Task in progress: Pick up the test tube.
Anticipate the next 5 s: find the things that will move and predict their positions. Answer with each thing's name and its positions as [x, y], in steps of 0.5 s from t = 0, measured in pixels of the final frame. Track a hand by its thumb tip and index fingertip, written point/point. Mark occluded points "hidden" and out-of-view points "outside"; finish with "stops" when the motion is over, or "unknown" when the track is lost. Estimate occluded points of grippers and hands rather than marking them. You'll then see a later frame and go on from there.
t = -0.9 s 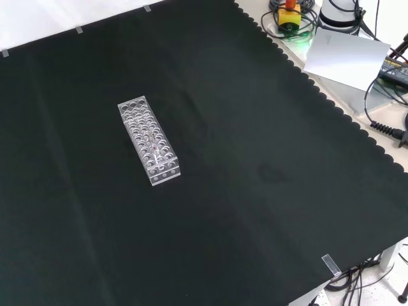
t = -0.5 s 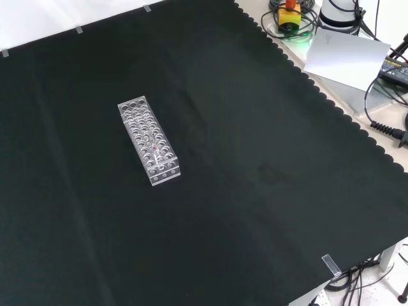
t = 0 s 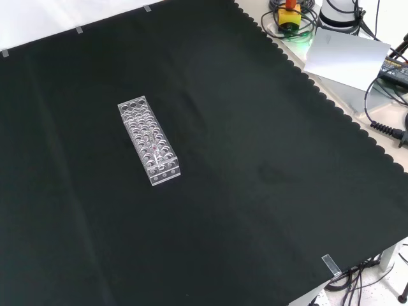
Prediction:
white five-fingered robot hand: outside outside [193, 24]/[131, 10] [180, 43]/[119, 32] [173, 70]/[113, 65] [168, 91]/[112, 92] [166, 106]/[119, 113] [170, 120]/[128, 131] [173, 125]/[135, 138] [172, 130]/[135, 141] [172, 134]/[135, 145]

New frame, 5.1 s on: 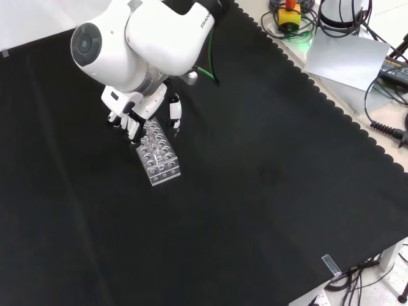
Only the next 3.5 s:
clear glass test tube: [154, 149] [155, 149] [155, 149] [156, 149] [158, 147] [151, 134] [142, 119] [136, 110]
white five-fingered robot hand: [172, 135]/[135, 146] [170, 137]/[137, 146] [167, 138]/[139, 146] [164, 142]/[142, 148] [164, 142]/[149, 144] [157, 130]/[144, 130] [148, 114]/[135, 114] [143, 105]/[129, 104]

